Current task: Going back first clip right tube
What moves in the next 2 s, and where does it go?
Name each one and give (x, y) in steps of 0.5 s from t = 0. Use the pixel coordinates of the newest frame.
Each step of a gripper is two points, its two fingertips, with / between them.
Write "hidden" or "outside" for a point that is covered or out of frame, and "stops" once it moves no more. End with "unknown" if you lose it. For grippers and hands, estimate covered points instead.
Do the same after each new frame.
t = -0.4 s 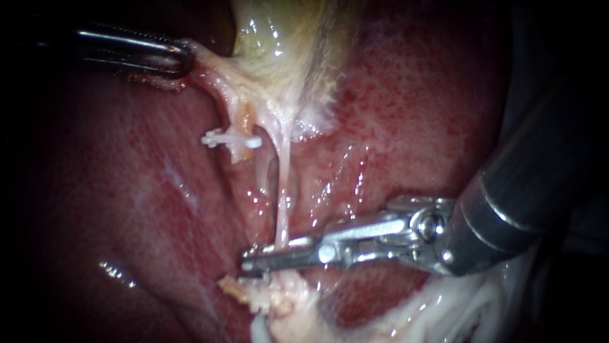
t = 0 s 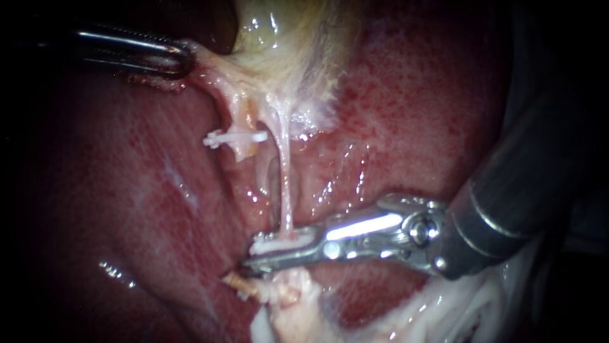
white surgical clip: (283, 243) (288, 236) (290, 237) (291, 237) (300, 239)
white surgical clip: (235, 138) (234, 139) (233, 140) (235, 140) (259, 148)
gallbladder with tubes: (274, 59) (273, 59) (272, 60) (273, 60) (287, 62)
left gripper: (192, 55)/(189, 69) (191, 57)/(188, 71) (190, 57)/(188, 71) (192, 58)/(189, 71) (223, 83)/(220, 96)
right gripper: (254, 238)/(244, 266) (276, 216)/(262, 254) (320, 180)/(316, 236) (364, 164)/(365, 226) (372, 164)/(373, 228)

